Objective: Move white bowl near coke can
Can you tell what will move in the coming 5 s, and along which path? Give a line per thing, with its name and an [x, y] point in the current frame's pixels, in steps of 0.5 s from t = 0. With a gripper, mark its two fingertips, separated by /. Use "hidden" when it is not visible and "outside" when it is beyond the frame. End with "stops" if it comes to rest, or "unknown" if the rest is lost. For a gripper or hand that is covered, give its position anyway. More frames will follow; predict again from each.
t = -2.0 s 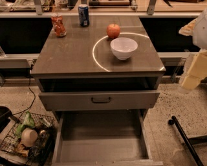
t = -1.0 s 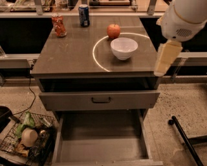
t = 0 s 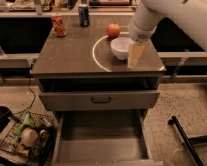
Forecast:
robot gripper: [131, 67]/[129, 28] [125, 72]/[125, 37] [123, 72]/[124, 41] [123, 72]/[124, 42] [123, 71]/[124, 43] [123, 71]/[124, 43] [123, 71]/[124, 43] [123, 71]/[124, 43] [123, 71]/[124, 43] [124, 72]/[124, 41] [127, 73]/[125, 37]

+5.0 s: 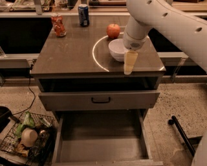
white bowl: [122, 50] [122, 50] [122, 50] [123, 49] [125, 49] [122, 42] [115, 30] [106, 24] [94, 22] [83, 27] [72, 31]
robot gripper: [127, 73]/[125, 37] [126, 70]/[125, 41] [125, 67]/[125, 45] [125, 61]/[125, 54] [125, 61]/[125, 55] [123, 54]/[123, 49] [117, 41]/[117, 37] [110, 35]/[109, 30] [99, 33]/[97, 29] [89, 37]/[87, 32] [78, 40]/[76, 35]

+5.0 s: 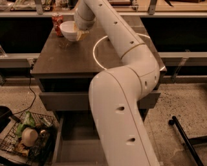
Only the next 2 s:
white bowl: [72, 31] [69, 32] [67, 34] stops
robot gripper: [78, 40]/[76, 35] [76, 41]/[74, 36] [74, 43]/[71, 38] [74, 45]/[68, 33] [75, 47]/[65, 28]

